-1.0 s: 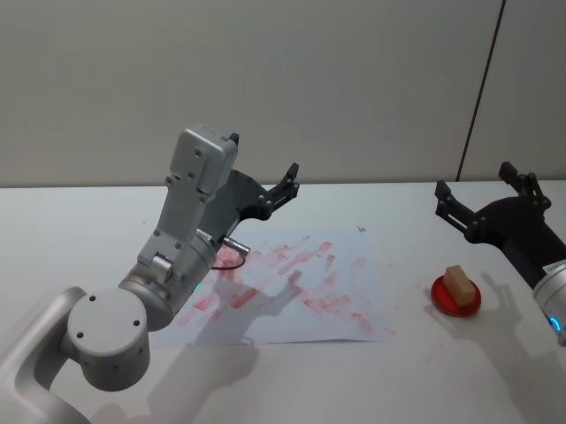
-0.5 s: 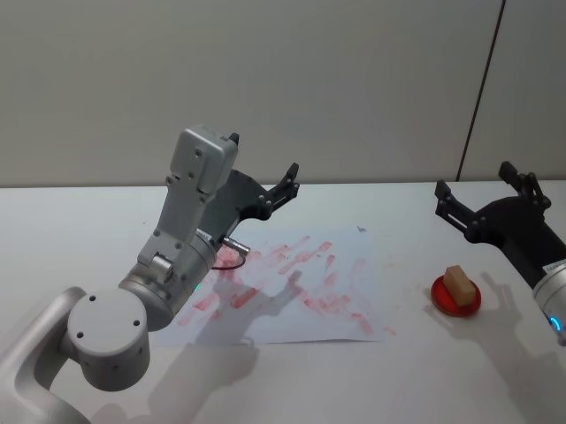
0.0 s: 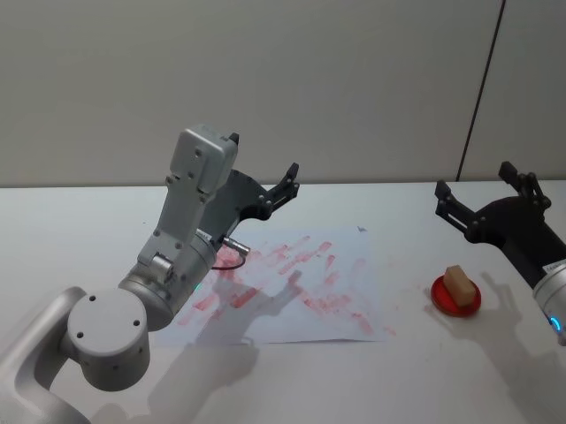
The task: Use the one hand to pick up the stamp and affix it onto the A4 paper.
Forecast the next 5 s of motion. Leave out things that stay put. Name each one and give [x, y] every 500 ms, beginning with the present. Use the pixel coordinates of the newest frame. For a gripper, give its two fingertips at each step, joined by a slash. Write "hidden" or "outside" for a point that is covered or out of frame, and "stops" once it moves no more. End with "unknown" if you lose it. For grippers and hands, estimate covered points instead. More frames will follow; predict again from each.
wooden block stamp: [459, 285] [459, 285] [459, 285] [459, 285] [459, 285] [457, 286] [455, 286] [439, 273] [413, 252] [388, 231] [356, 251]
right gripper: [440, 185]/[505, 167] [455, 199]/[517, 180] [474, 245]/[533, 227] [463, 271]/[519, 252] [447, 284]/[498, 263] [445, 285]/[483, 269] [444, 286]/[468, 274] [428, 273]/[446, 263] [402, 251]/[420, 242] [376, 230]/[394, 220] [344, 251]/[361, 241]

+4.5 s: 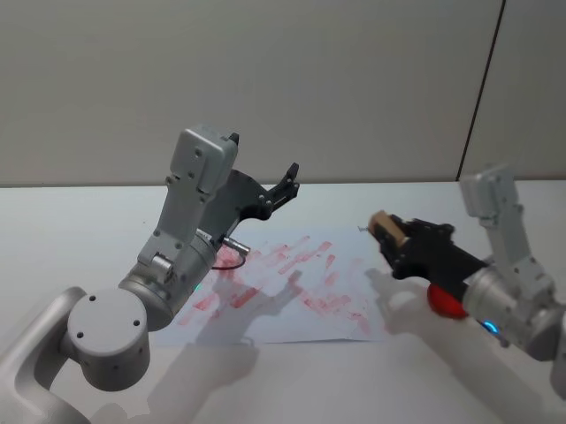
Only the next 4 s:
wooden block stamp: [388, 231] [356, 251] [323, 272] [291, 293] [308, 254] [366, 218] [428, 225] [447, 250] [463, 270]
right gripper: [376, 230]/[394, 220] [344, 251]/[361, 241] [312, 273]/[328, 261] [280, 294]/[294, 282] [298, 255]/[312, 243] [356, 217]/[373, 208] [418, 224]/[436, 215] [437, 249]/[455, 240] [453, 269]/[471, 260]

